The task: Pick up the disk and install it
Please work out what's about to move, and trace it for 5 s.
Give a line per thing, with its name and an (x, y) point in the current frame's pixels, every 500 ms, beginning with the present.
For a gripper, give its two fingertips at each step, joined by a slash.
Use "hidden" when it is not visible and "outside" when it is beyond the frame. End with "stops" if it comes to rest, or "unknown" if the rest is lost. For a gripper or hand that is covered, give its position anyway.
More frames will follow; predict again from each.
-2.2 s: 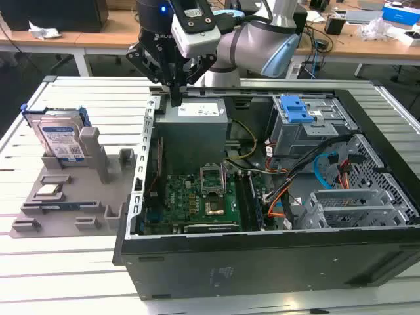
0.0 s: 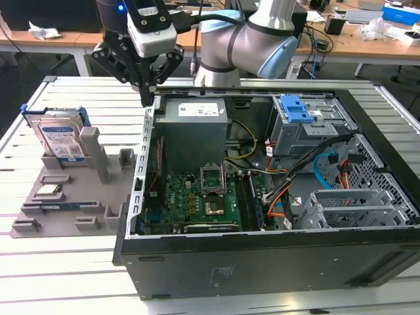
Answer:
gripper: (156, 114)/(155, 114) (152, 114)/(152, 114) (146, 115)/(145, 115) (140, 115)/(140, 115) (134, 115)/(133, 115) (126, 116)/(126, 116) (119, 116)/(118, 116) (113, 117)/(112, 117) (107, 117)/(106, 117) (102, 117)/(102, 117) (98, 118)/(97, 118)

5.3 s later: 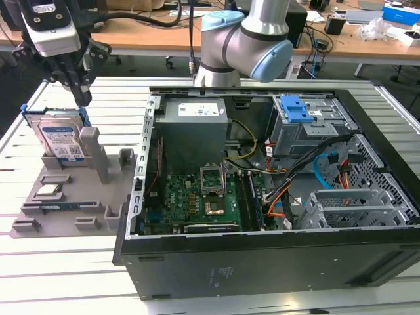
gripper: (95, 118)/(95, 118) (92, 118)/(92, 118) (89, 118)/(88, 118) (86, 119)/(85, 119) (82, 119)/(81, 119) (75, 119)/(75, 119) (70, 119)/(70, 119) (59, 120)/(59, 120) (50, 121)/(50, 121) (43, 121)/(42, 121) (36, 122)/(35, 122)

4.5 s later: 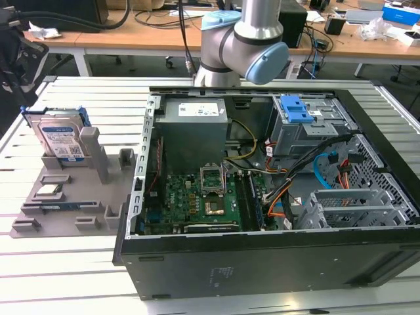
gripper: (43, 121)/(42, 121) (36, 122)/(35, 122) (28, 122)/(27, 122) (20, 123)/(19, 123) (14, 123)/(14, 123) (7, 123)/(7, 123) (0, 124)/outside outside outside outside (10, 123)/(9, 123)

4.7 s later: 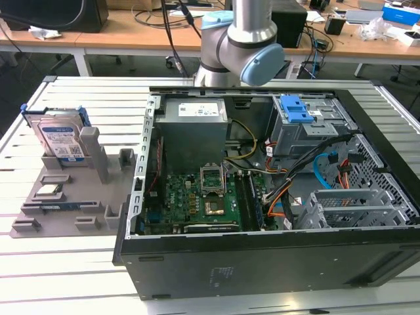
gripper: (0, 122)/outside (15, 123)/(14, 123) (25, 121)/(25, 121) stops

